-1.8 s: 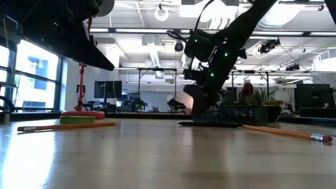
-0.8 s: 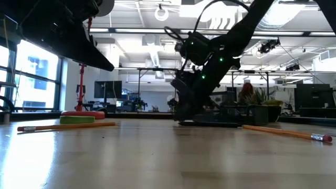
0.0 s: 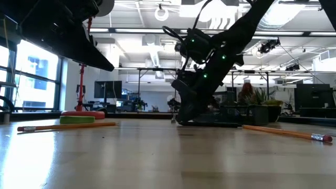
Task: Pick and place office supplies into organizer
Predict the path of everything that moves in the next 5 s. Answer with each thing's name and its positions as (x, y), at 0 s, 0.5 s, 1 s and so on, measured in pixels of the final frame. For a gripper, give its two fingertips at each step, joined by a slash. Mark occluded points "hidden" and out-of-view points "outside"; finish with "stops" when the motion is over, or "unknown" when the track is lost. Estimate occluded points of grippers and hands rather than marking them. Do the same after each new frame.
small binder clip: (173, 119) (172, 119) (172, 119) (172, 119) (172, 119) (172, 119) (172, 119) (177, 111) (193, 98) (207, 101) hidden
robot's right gripper: (178, 121)/(183, 122) (171, 107)/(176, 106) (176, 113)/(176, 110) (173, 113)/(174, 110) (172, 112)/(172, 109) (173, 120)/(173, 117) (170, 118)/(171, 116) (170, 116)/(170, 115) (197, 90)/(197, 90) (206, 100)/(207, 99) (197, 99)/(198, 99)

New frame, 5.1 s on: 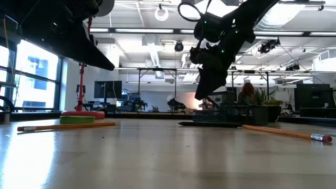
small binder clip: hidden hidden hidden hidden hidden hidden (194, 99) (206, 103) (206, 104) stops
robot's right gripper: (196, 98)/(198, 99) (195, 100)/(198, 102) (194, 113)/(202, 115) (196, 122)/(205, 124) (197, 124)/(202, 124) (185, 102)/(188, 103) (193, 99)/(196, 99) (207, 101)/(209, 100) (207, 101)/(209, 100) (207, 103)/(212, 99) (207, 103)/(212, 99)

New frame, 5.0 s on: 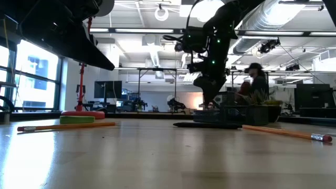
small binder clip: (206, 107) (205, 106) hidden hidden hidden hidden hidden (187, 121) hidden hidden hidden
robot's right gripper: (207, 103)/(212, 99) (204, 102)/(209, 98) (202, 102)/(209, 97) (201, 98)/(210, 94) (196, 102)/(204, 101) (187, 113)/(190, 109) (187, 122)/(191, 120) (189, 131)/(192, 128) (190, 117)/(190, 117) (189, 99)/(189, 99) (192, 117)/(194, 115)

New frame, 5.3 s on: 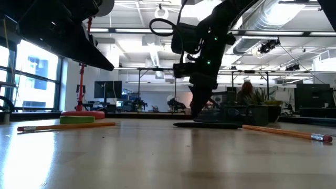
small binder clip: hidden (195, 122) (194, 115) (196, 107) (207, 103) (212, 107) hidden hidden hidden hidden hidden
robot's left gripper: (116, 71)/(115, 71) (116, 71)/(115, 71) (116, 71)/(115, 71) (116, 71)/(115, 71) (116, 72)/(115, 71) (116, 72)/(115, 71) (116, 71)/(115, 71) (116, 71)/(115, 71) (125, 54)/(124, 53) (170, 44)/(170, 44) (186, 94)/(183, 95)
robot's right gripper: (193, 117)/(194, 116) (196, 127)/(197, 126) (199, 124)/(199, 124) (197, 105)/(197, 103) (211, 105)/(212, 103) (210, 106)/(212, 103) (204, 108)/(209, 103) (209, 96)/(212, 89) (216, 59)/(222, 51) (229, 60)/(236, 51) (237, 56)/(246, 52)

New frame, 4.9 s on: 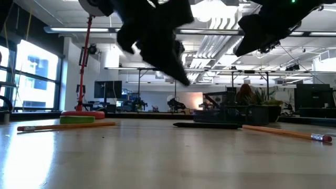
robot's left gripper: (187, 86)/(186, 86) (193, 93)/(192, 94) (193, 115)/(191, 117) (196, 117)/(196, 119) (195, 121)/(195, 123) (195, 121)/(195, 121) (190, 118)/(190, 118) (189, 117)/(189, 118) (195, 111)/(193, 114) (194, 123)/(190, 127) (194, 125)/(194, 126)
robot's right gripper: (237, 55)/(247, 51) (245, 51)/(254, 52) (247, 52)/(255, 54) (247, 59)/(254, 62) (247, 59)/(254, 62) (247, 62)/(254, 63) (248, 63)/(255, 63) (247, 61)/(254, 61) (248, 63)/(254, 64) stops

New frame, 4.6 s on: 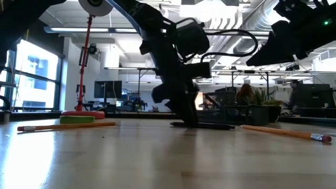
black pen: (203, 125) (202, 125) (209, 122) (214, 89) (206, 57) (198, 37) (191, 25) (186, 19) (188, 22) (189, 26) (189, 28)
robot's left gripper: (193, 125)/(191, 128) (194, 125)/(194, 125) (203, 118)/(204, 118) (211, 90)/(211, 90) (204, 51)/(204, 51) (197, 41)/(197, 40) (188, 27)/(188, 27) (187, 21)/(187, 20) (189, 25)/(188, 25) (189, 28)/(189, 27) (189, 30)/(189, 30)
robot's right gripper: (247, 63)/(253, 64) (246, 63)/(253, 64) (258, 31)/(264, 36) (263, 24)/(268, 33) (261, 28)/(267, 36) (227, 31)/(235, 33) (198, 10)/(202, 17) (190, 6)/(192, 13) (186, 3)/(188, 9) (185, 9)/(187, 14) (185, 10)/(186, 14)

